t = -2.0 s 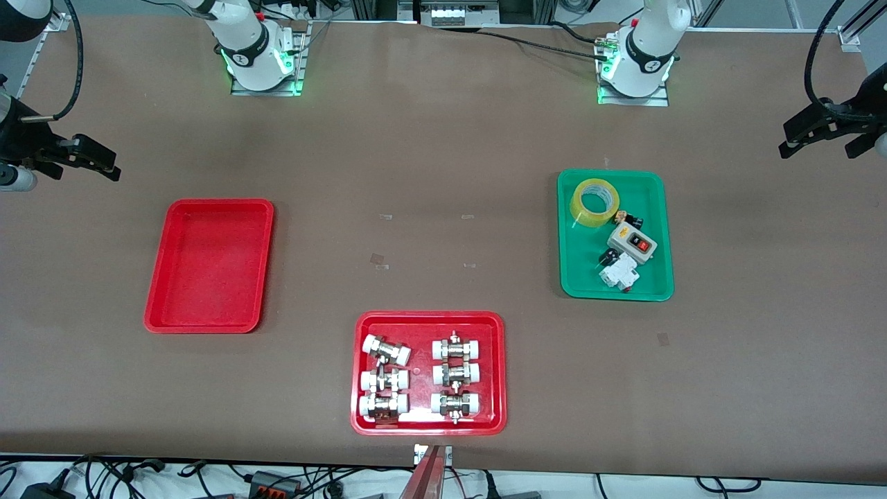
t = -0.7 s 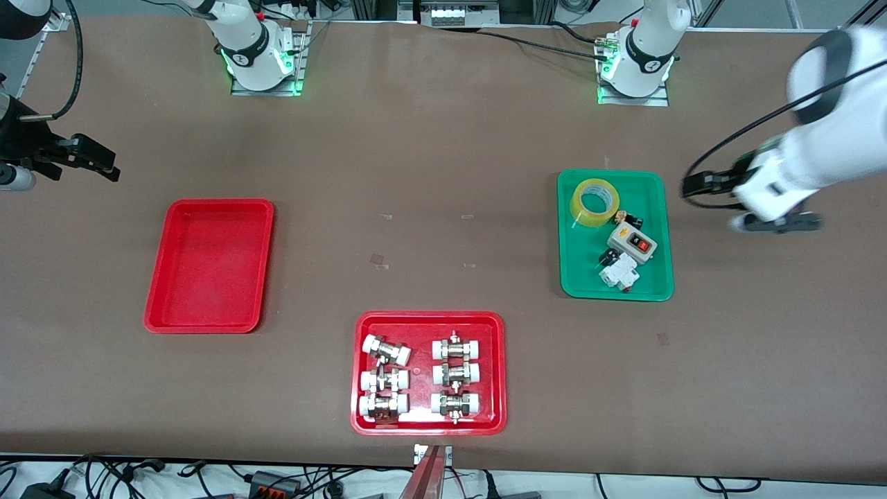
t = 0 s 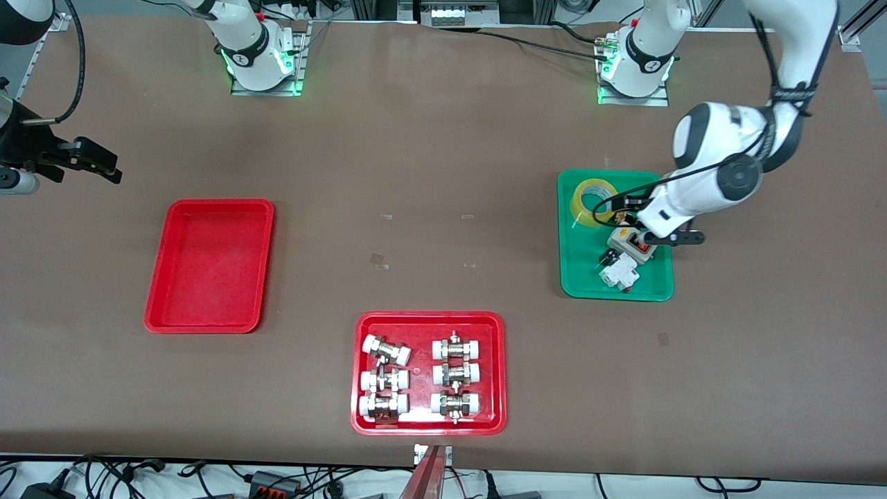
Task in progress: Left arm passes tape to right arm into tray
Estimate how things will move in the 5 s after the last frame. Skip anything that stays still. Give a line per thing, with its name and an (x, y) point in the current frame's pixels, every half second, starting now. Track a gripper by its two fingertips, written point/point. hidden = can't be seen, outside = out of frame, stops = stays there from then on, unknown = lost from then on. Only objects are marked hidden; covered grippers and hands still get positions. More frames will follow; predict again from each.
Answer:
yellow tape roll: (595, 202) (595, 202) (595, 202) (595, 202) (575, 194) (502, 179) (455, 179) (407, 180) (391, 180) stops
robot's left gripper: (614, 209)/(650, 209) (600, 202)/(632, 201) (607, 199)/(619, 198) (610, 202)/(618, 202) (602, 189)/(610, 189) (511, 167)/(519, 165) (419, 166)/(427, 164) (411, 168)/(420, 166) stops
robot's right gripper: (63, 177)/(116, 179) (63, 178)/(116, 179) (63, 178)/(116, 179) (63, 178)/(116, 179) (63, 178)/(116, 179) (76, 177)/(129, 177) (162, 207)/(209, 200) (238, 205)/(273, 190) (306, 193)/(330, 171) (351, 202)/(379, 179) (361, 203)/(389, 181)

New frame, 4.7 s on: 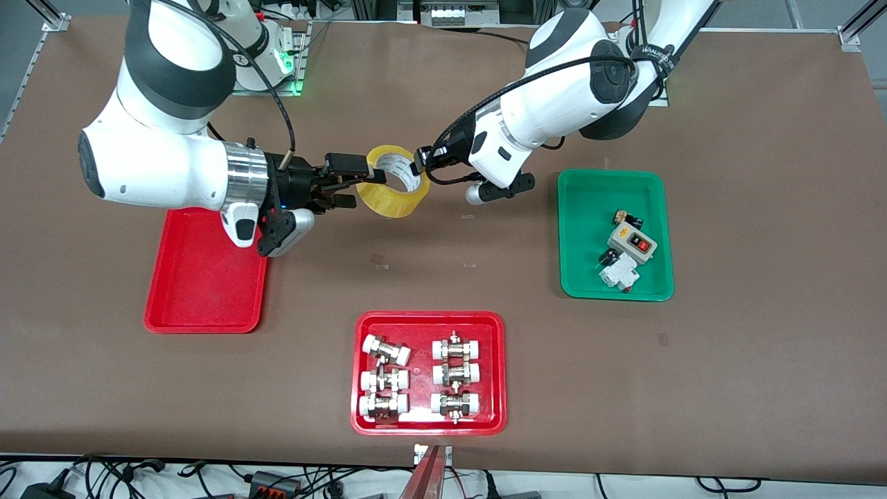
yellow tape roll: (392, 182) (393, 182) (393, 182) (394, 182) (395, 182) (393, 187) (359, 211) (324, 235) (289, 249) (252, 254) (218, 258)
robot's left gripper: (412, 170)/(421, 169) (413, 171)/(421, 169) (413, 171)/(422, 169) (414, 170)/(423, 168) (415, 172)/(424, 170) (407, 172)/(434, 166) (454, 160)/(495, 153) (547, 188)/(589, 176) (637, 203)/(684, 191) (736, 177)/(790, 170) (765, 165)/(823, 161)
robot's right gripper: (356, 202)/(384, 179) (361, 204)/(390, 182) (360, 199)/(388, 177) (361, 198)/(387, 177) (371, 194)/(387, 180) (372, 193)/(388, 180) (372, 197)/(387, 183) (336, 227)/(352, 219) (236, 257)/(245, 258) (190, 256)/(194, 255) (200, 257)/(202, 254)

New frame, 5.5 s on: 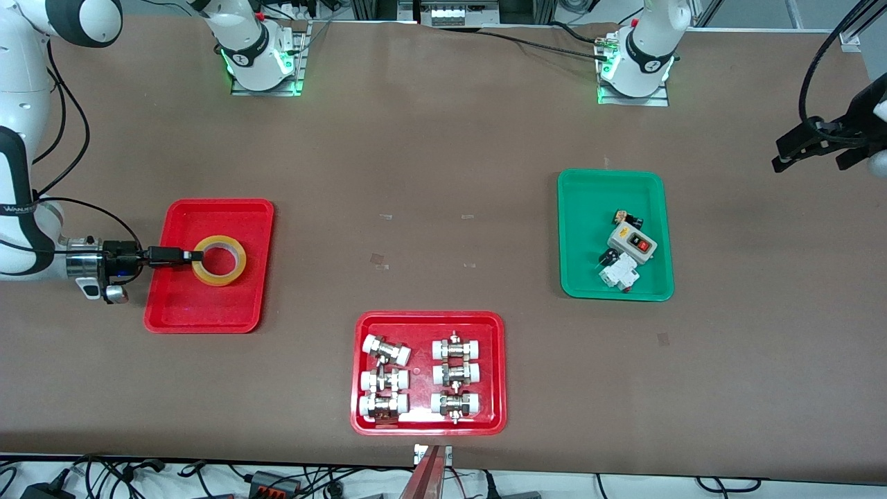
yellow tape roll: (219, 259) (211, 259) (206, 264) (202, 268) (204, 271) stops
robot's right gripper: (201, 259)/(203, 255) (194, 258)/(195, 255) (189, 267)/(193, 260) (184, 277)/(197, 267) (186, 285)/(203, 272) (182, 283)/(201, 268) (179, 289)/(202, 271) (169, 295)/(196, 274) (144, 294)/(181, 280) (117, 263)/(161, 262) (53, 239)/(106, 240)

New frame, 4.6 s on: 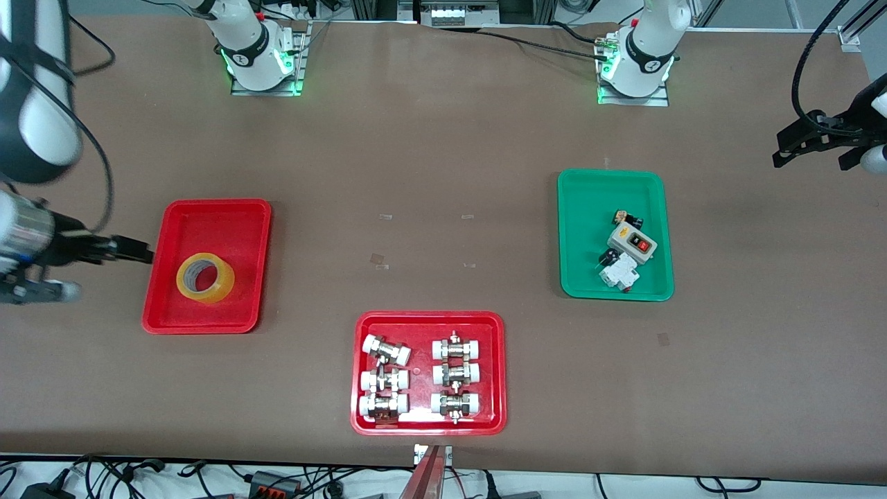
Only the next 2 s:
robot's right gripper: (98, 257)/(145, 257) (47, 241)/(102, 242) (39, 238)/(95, 240) (51, 196)/(105, 198) (49, 185)/(103, 186)

